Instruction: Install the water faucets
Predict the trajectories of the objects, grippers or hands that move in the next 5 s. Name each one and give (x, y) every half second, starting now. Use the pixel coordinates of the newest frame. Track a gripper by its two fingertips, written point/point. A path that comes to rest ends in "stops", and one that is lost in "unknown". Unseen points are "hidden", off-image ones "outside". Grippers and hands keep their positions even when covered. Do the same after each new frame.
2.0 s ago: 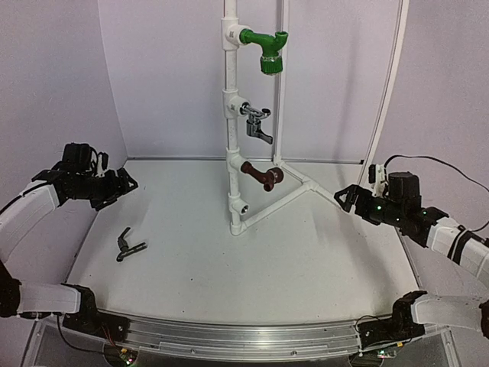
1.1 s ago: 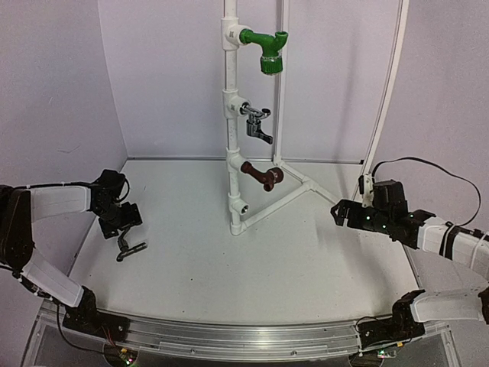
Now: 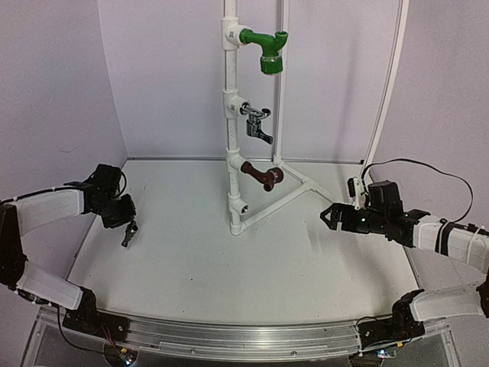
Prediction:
dark gray metal faucet: (131, 230) (187, 221) (235, 231) (264, 235) (266, 230) (270, 232) (270, 228) (256, 231) (275, 244) (276, 248) (277, 254)
robot's left gripper: (129, 218)/(132, 217) (188, 200)/(189, 198) (254, 211)/(254, 210) (274, 211)/(274, 210) (270, 211)/(265, 204) (247, 220)/(248, 216) (256, 234)/(257, 234) (237, 231)/(241, 232) (258, 244)/(263, 246) (259, 248)/(263, 251) (260, 250)/(264, 253)
robot's right gripper: (321, 216)/(343, 219) (283, 229)/(298, 228) (254, 247)/(256, 234) (257, 254)/(254, 242) (262, 249)/(261, 245) (265, 251)/(266, 248) (264, 246)/(264, 243) (266, 243)/(280, 236) (274, 227)/(289, 225) (273, 230)/(283, 230) (269, 234)/(274, 234)

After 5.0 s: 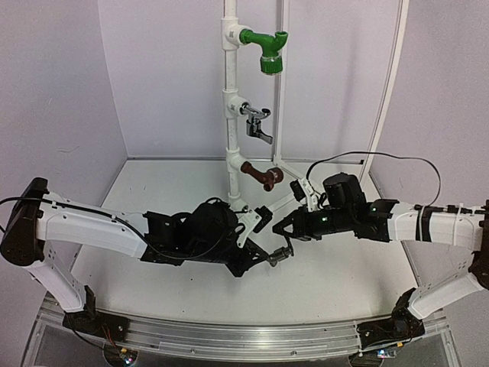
dark gray metal faucet: (277, 255) (273, 255) (265, 241) (271, 269) (271, 270) (267, 264) (261, 261) (259, 260) (260, 261) (256, 266) (256, 258)
robot's left gripper: (260, 252)/(264, 256) (256, 250)/(260, 255) (246, 239)/(249, 243) (255, 261)/(256, 264) (254, 261)/(255, 263) (250, 254)/(251, 256) (244, 259)/(245, 261) (245, 234)/(246, 237) (242, 250)/(242, 254) (242, 255)/(242, 258) (238, 248)/(240, 251)
robot's right gripper: (274, 231)/(275, 231) (277, 234)/(282, 242) (290, 225)/(301, 214) (284, 264)/(276, 237) (280, 276)/(270, 251) (275, 269)/(268, 246) (270, 271)/(265, 254) (274, 278)/(272, 260) (287, 274)/(284, 234) (268, 274)/(261, 248) (263, 267)/(264, 237)

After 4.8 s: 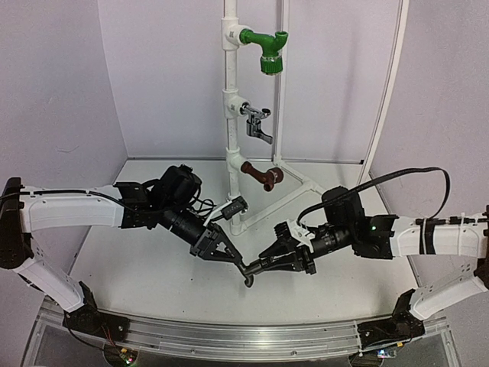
dark gray metal faucet: (253, 268) (259, 246) (266, 233) (274, 230) (274, 227) (284, 234) (280, 229) (268, 219) (265, 214) stops
robot's left gripper: (238, 257)/(239, 260) (238, 239)/(240, 242) (252, 224)/(254, 225) (256, 227)/(257, 228) (256, 226)/(257, 226) (218, 208)/(232, 211) (207, 182)/(225, 183) (226, 181)/(240, 185) (232, 182)/(241, 185) (236, 176)/(242, 179) (242, 179)/(249, 182)
robot's right gripper: (263, 267)/(261, 258) (274, 249)/(286, 228) (269, 258)/(274, 244) (267, 237)/(268, 228) (262, 232)/(263, 228) (284, 242)/(288, 235) (274, 237)/(276, 228) (266, 219)/(268, 211) (261, 218)/(263, 210) (261, 214)/(264, 206) (262, 218)/(266, 210)

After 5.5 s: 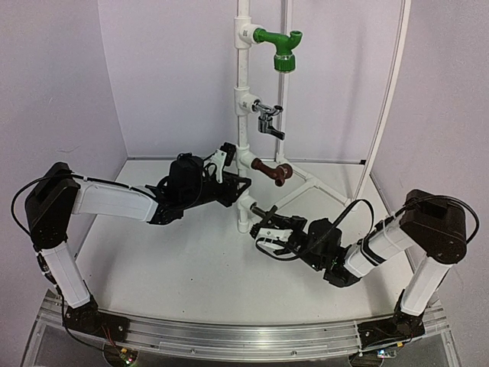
robot's right gripper: (264, 221)/(267, 213) (263, 217)/(267, 210) (262, 217)/(267, 210) (261, 217)/(267, 210) (261, 216)/(267, 211) (262, 212)/(267, 210) (261, 209)/(266, 210) (261, 209)/(264, 212) (260, 208)/(261, 214) (261, 205)/(260, 213) (275, 203)/(271, 229)

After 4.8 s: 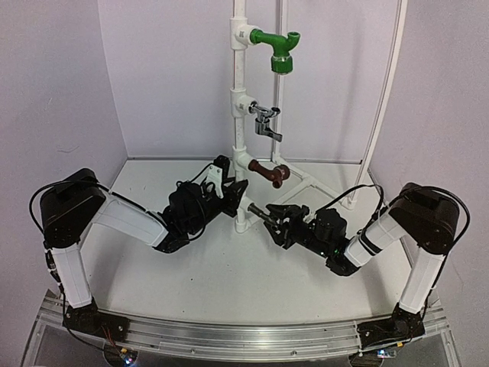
dark gray metal faucet: (270, 216) (270, 217) (270, 217) (270, 217) (270, 218) (268, 223) (265, 226) (266, 224) stops
robot's right gripper: (268, 206)/(265, 221) (284, 204)/(292, 225) (287, 229)/(305, 202) (272, 233)/(279, 206) (267, 220)/(270, 212) (265, 221)/(270, 215) (265, 219)/(270, 221) (276, 200)/(283, 218) (287, 227)/(301, 195) (274, 241)/(273, 211) (265, 235)/(268, 216)

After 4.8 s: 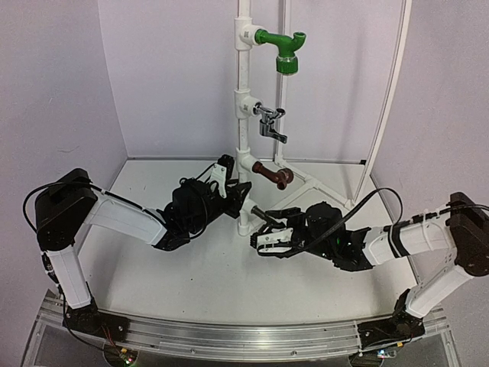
robot's right gripper: (266, 237)/(267, 212) (263, 225)/(269, 216) (271, 213)/(276, 218) (285, 209)/(309, 208) (283, 244)/(288, 209) (275, 227)/(276, 206) (268, 225)/(273, 219) (269, 216)/(271, 223) (287, 198)/(304, 201) (292, 250)/(296, 214) (279, 241)/(273, 216)

